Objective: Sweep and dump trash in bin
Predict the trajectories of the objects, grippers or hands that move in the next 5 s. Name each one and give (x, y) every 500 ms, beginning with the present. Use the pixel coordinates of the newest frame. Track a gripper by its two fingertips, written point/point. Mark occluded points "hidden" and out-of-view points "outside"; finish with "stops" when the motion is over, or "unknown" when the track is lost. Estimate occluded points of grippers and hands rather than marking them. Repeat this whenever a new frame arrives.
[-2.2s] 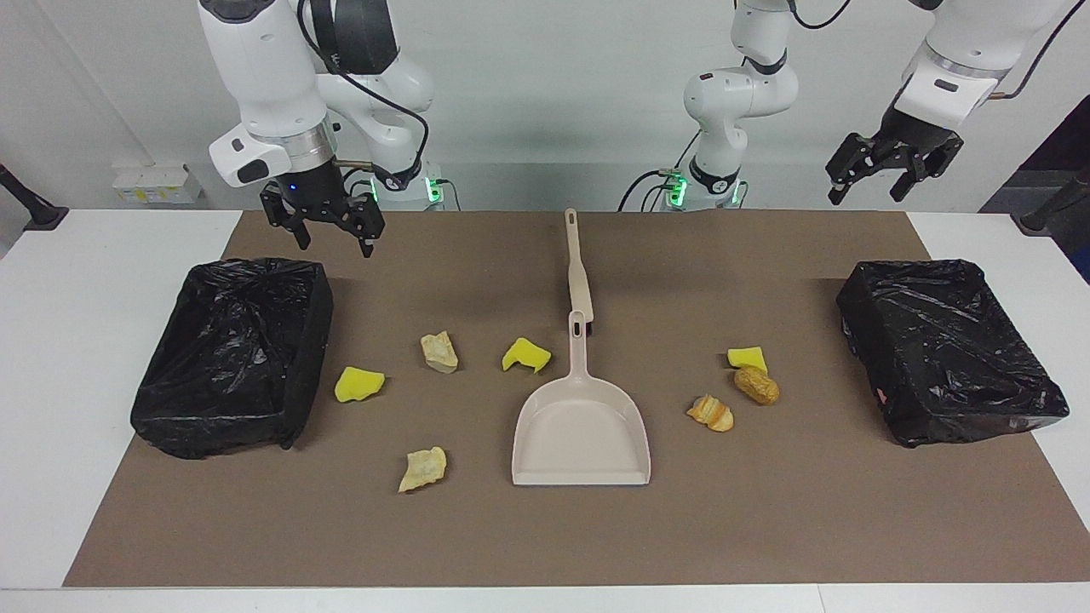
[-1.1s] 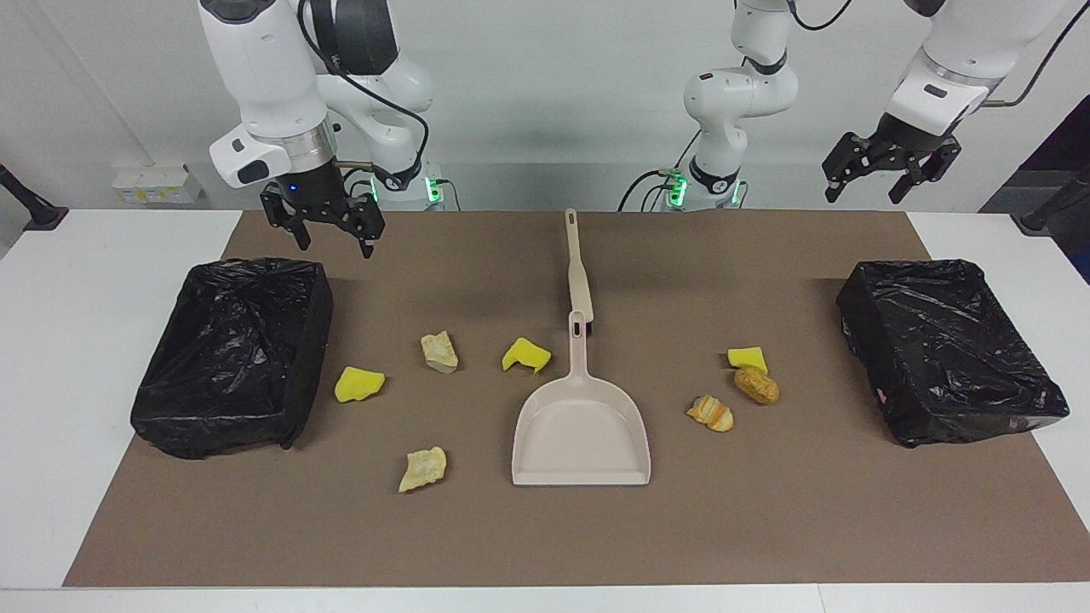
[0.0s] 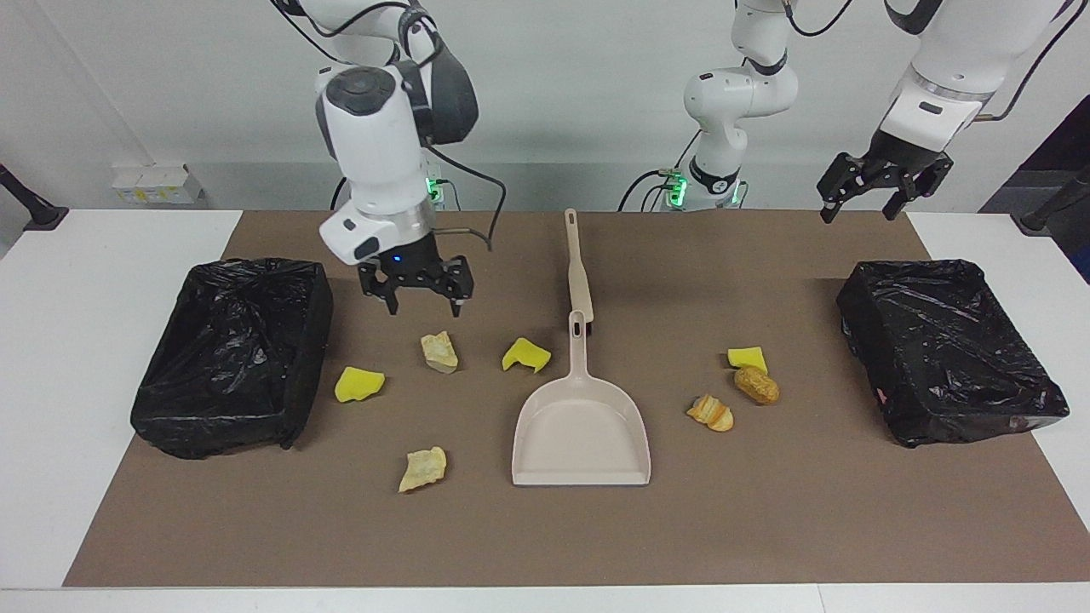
beige dustpan: (581, 424) (581, 424) (581, 424) (581, 424) (581, 424) (584, 426) (593, 433) (589, 440) (573, 438) (565, 424) (563, 407)
robot's left gripper: (830, 218)/(887, 215) (800, 219)/(857, 218) (744, 209)/(798, 214) (730, 197)/(781, 203) (725, 198)/(776, 204) (724, 198)/(775, 204) (715, 201)/(766, 208) (661, 212)/(710, 219) (586, 236)/(629, 238) (550, 246)/(590, 245) (561, 247)/(574, 246)
robot's right gripper: (397, 311)/(454, 313) (511, 345)/(564, 344) (556, 367)/(599, 367) (567, 367)/(609, 365) (567, 369)/(607, 367) (574, 368)/(591, 367) (565, 375)/(581, 371) (538, 397)/(550, 387) (513, 411)/(521, 398) (507, 412)/(509, 397) (508, 405)/(506, 390)

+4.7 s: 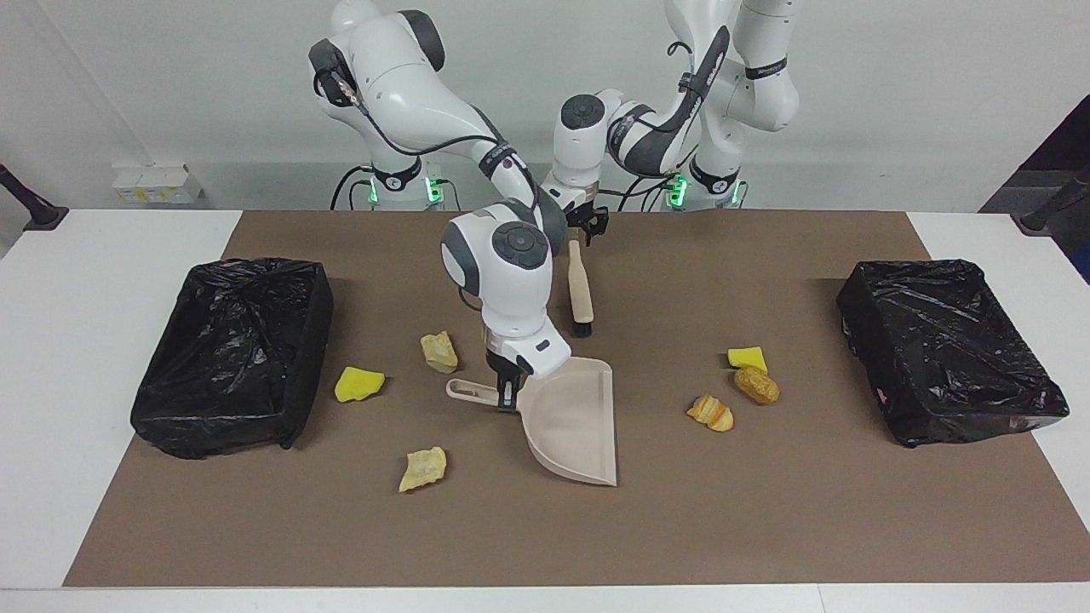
beige hand brush: (579, 276) (581, 276) (635, 271) (747, 290) (816, 326) (785, 345) (730, 349) (652, 336) (626, 334) (674, 341) (726, 371)
yellow sponge block: (746, 358) (746, 358) (746, 358) (746, 358) (746, 358) (745, 358) (697, 360) (598, 374) (567, 399) (565, 410) (568, 412)
brown bread roll: (756, 385) (756, 385) (756, 385) (756, 385) (756, 385) (756, 385) (710, 386) (645, 387) (620, 391) (623, 393) (638, 396)
striped croissant piece: (710, 412) (710, 412) (710, 412) (710, 412) (710, 412) (710, 412) (701, 417) (684, 428) stops
robot's left gripper: (551, 245)/(586, 244) (564, 245)/(575, 244) (617, 229)/(628, 228) (725, 241)/(737, 240) (796, 287)/(808, 285) (762, 309)/(774, 307) (704, 312)/(715, 309) (621, 299)/(632, 297) (589, 292)/(600, 291) (661, 294)/(673, 296) (721, 324)/(733, 326)

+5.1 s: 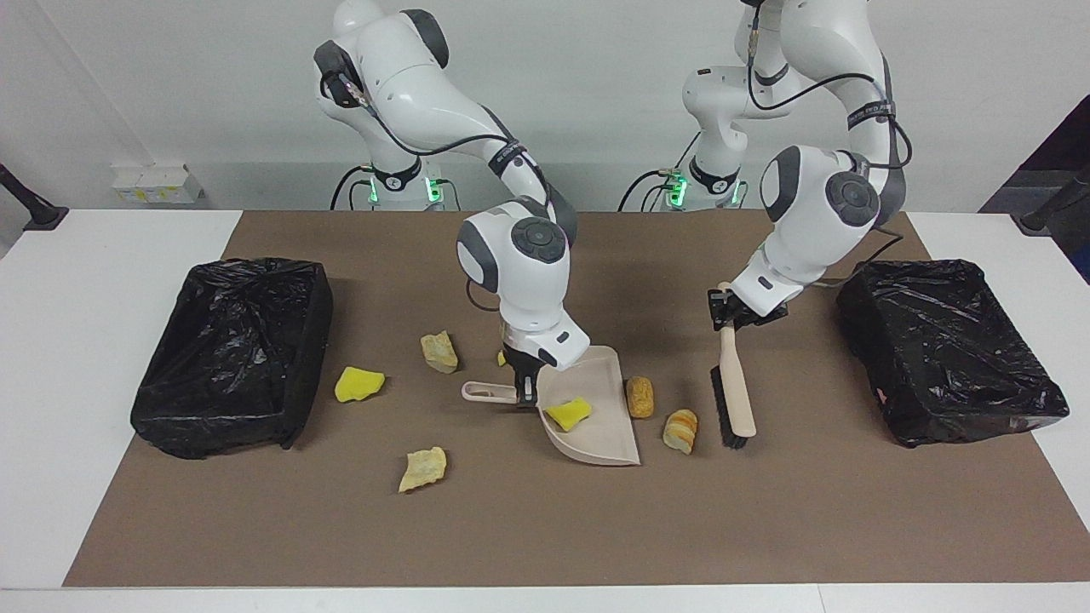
beige dustpan: (579, 407) (581, 407) (580, 407) (579, 407) (569, 412) (509, 409) (362, 372) (242, 342) (201, 333) (190, 336) (172, 327)
beige hand brush: (732, 376) (694, 385) (647, 360) (634, 349) (652, 329) (642, 281) (610, 278) stops
yellow sponge block: (569, 412) (570, 412) (569, 412) (568, 413) (559, 417) (500, 416) (354, 381) (234, 350) (202, 340) (214, 347) (212, 341)
brown bread roll: (640, 397) (640, 397) (606, 374) (589, 363) (582, 367) (531, 360) (400, 323) (286, 298) (253, 295) (266, 305) (270, 316)
striped croissant piece: (680, 431) (670, 427) (625, 403) (604, 392) (597, 396) (546, 391) (408, 356) (291, 329) (256, 325) (264, 336) (271, 353)
robot's left gripper: (718, 329)/(730, 331) (686, 341)/(698, 343) (634, 313)/(646, 314) (622, 307)/(634, 308) (640, 282)/(653, 283) (622, 234)/(634, 234) (594, 243)/(605, 242) (593, 244)/(604, 244) (594, 247)/(605, 246) (591, 247)/(607, 246) (607, 265)/(646, 258)
robot's right gripper: (523, 406)/(521, 392) (524, 405)/(523, 391) (524, 406)/(523, 391) (523, 406)/(522, 391) (518, 411)/(517, 396) (445, 409)/(447, 392) (292, 371)/(299, 354) (148, 333)/(158, 318) (120, 317)/(128, 302) (119, 317)/(126, 301) (102, 302)/(107, 285)

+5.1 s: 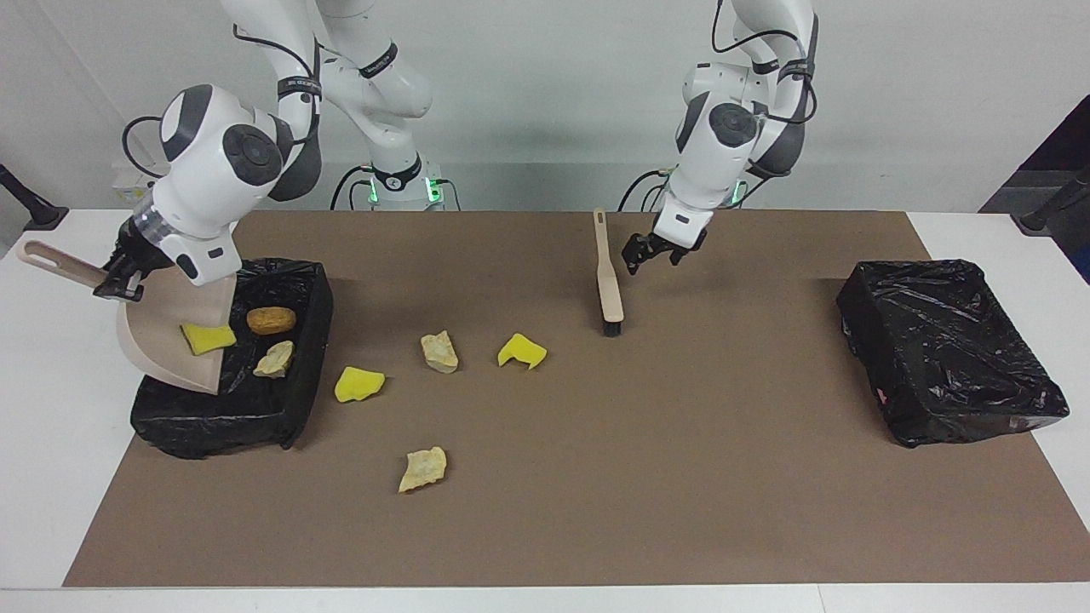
beige dustpan: (165, 324) (152, 315) (152, 313) (244, 331) (371, 355) (482, 399) (540, 428) (570, 429) (617, 430) (637, 426) (635, 427)
yellow sponge block: (209, 337) (226, 344) (210, 360) stops
robot's left gripper: (631, 272)/(669, 264) (735, 280)/(780, 279) (794, 243)/(848, 248) (810, 224)/(868, 230) stops
robot's right gripper: (102, 294)/(106, 277) (94, 283)/(97, 264) (92, 278)/(96, 259) (170, 295)/(181, 280) (297, 312)/(310, 301) (434, 336)/(451, 328) (509, 361)/(528, 357) (550, 363)/(570, 363) (599, 370)/(616, 368) (613, 368)/(631, 366) (607, 361)/(642, 358)

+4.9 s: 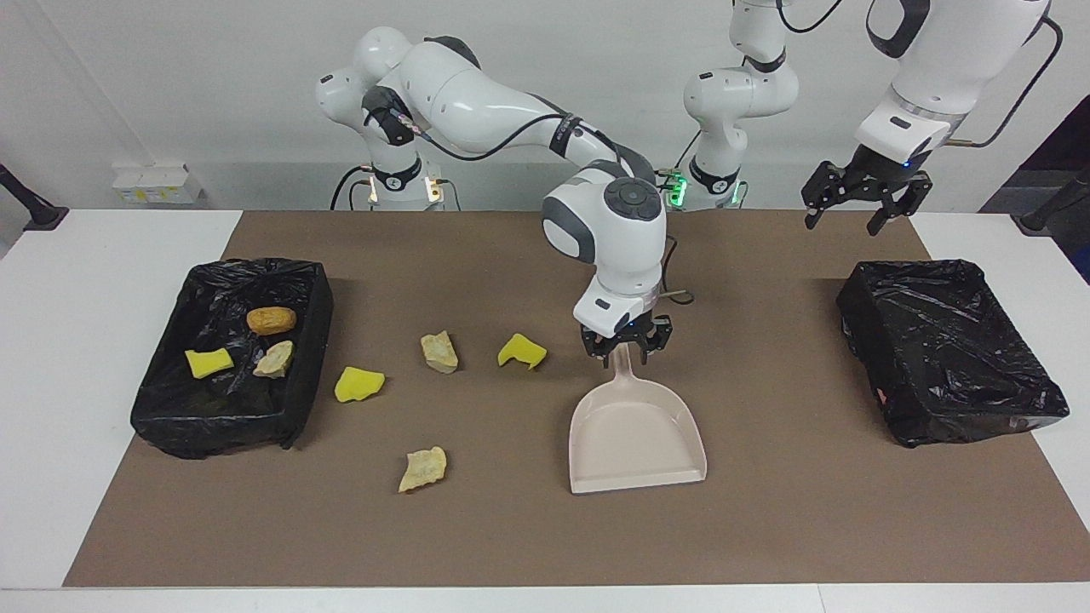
beige hand brush: hidden (608, 278) (608, 278) (608, 278) (608, 278) (570, 283) (462, 290) (362, 328) (361, 336) (421, 333) (451, 340)
yellow sponge chunk: (359, 383) (359, 383) (359, 383) (359, 383) (359, 383) (359, 383) (359, 383) (359, 383) (380, 382) (445, 379) (482, 380)
pale bread chunk: (439, 351) (439, 351) (439, 351) (439, 351) (439, 351) (439, 351) (439, 351) (439, 351) (447, 349) (470, 344) (484, 342)
robot's left gripper: (813, 225)/(871, 230) (812, 226)/(869, 231) (809, 229)/(866, 235) (772, 255)/(830, 262) (704, 293)/(759, 301) (703, 314)/(757, 318) (645, 327)/(696, 329) (604, 349)/(653, 354) (586, 337)/(632, 343) (611, 344)/(628, 346) (648, 338)/(666, 342)
robot's right gripper: (608, 365)/(640, 362) (603, 292)/(647, 290) (591, 225)/(626, 222) (582, 233)/(611, 232) (594, 238)/(606, 237) (569, 237)/(581, 238) (482, 239)/(494, 242) (387, 271)/(399, 276) (355, 287)/(367, 292) (411, 288)/(423, 291) (460, 272)/(473, 273)

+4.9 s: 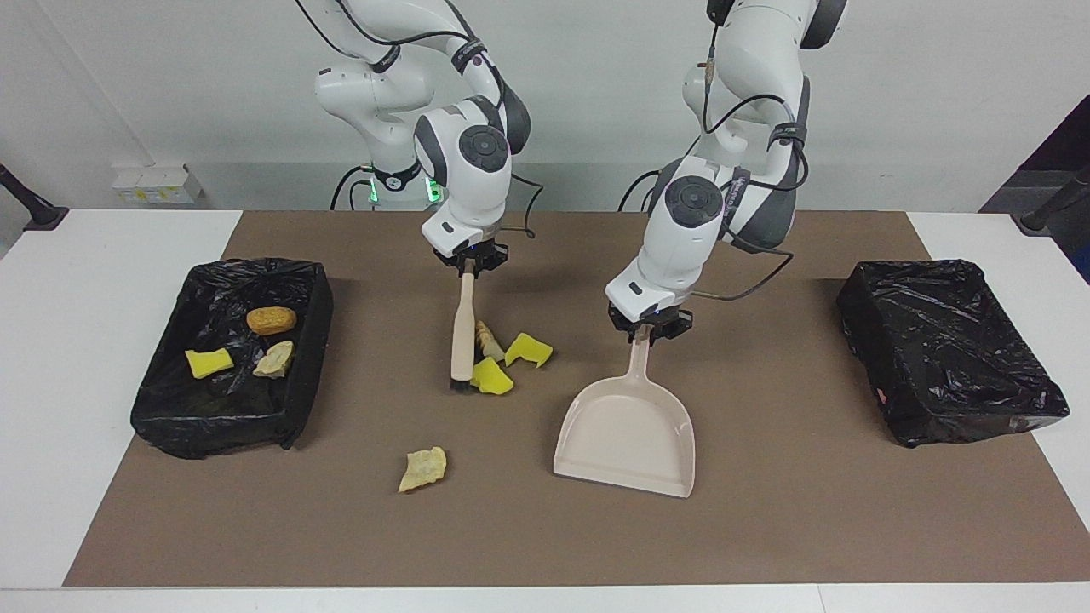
beige dustpan: (628, 429) (674, 408) (709, 378) (706, 352) (667, 349) (647, 346) stops
beige hand brush: (463, 330) (423, 365) (391, 419) (398, 460) (455, 418) (507, 385) (562, 353) (593, 330) (537, 318) (470, 318) (459, 317)
yellow sponge chunk: (490, 376) (461, 389) (443, 397) (444, 394) (458, 380) (496, 351) (519, 335) (530, 329) stops
notched yellow sponge piece: (528, 349) (528, 349) (528, 349) (528, 349) (531, 347) (545, 339) (557, 326) (564, 317) stops
flat pale bread piece: (422, 468) (422, 468) (422, 468) (435, 458) (485, 416) (527, 379) (579, 350) (617, 334) stops
robot's left gripper: (632, 341)/(650, 344) (704, 330)/(721, 338) (793, 310)/(807, 323) (781, 314)/(790, 328) (728, 306)/(737, 320) (712, 306)/(720, 319) stops
robot's right gripper: (462, 275)/(474, 276) (431, 283)/(445, 283) (361, 355)/(376, 354) (366, 403)/(381, 400) (425, 354)/(437, 349) (485, 324)/(497, 321) (535, 297)/(547, 295) (580, 277)/(592, 275) (527, 258)/(540, 258) (464, 263)/(477, 264) (455, 261)/(467, 262)

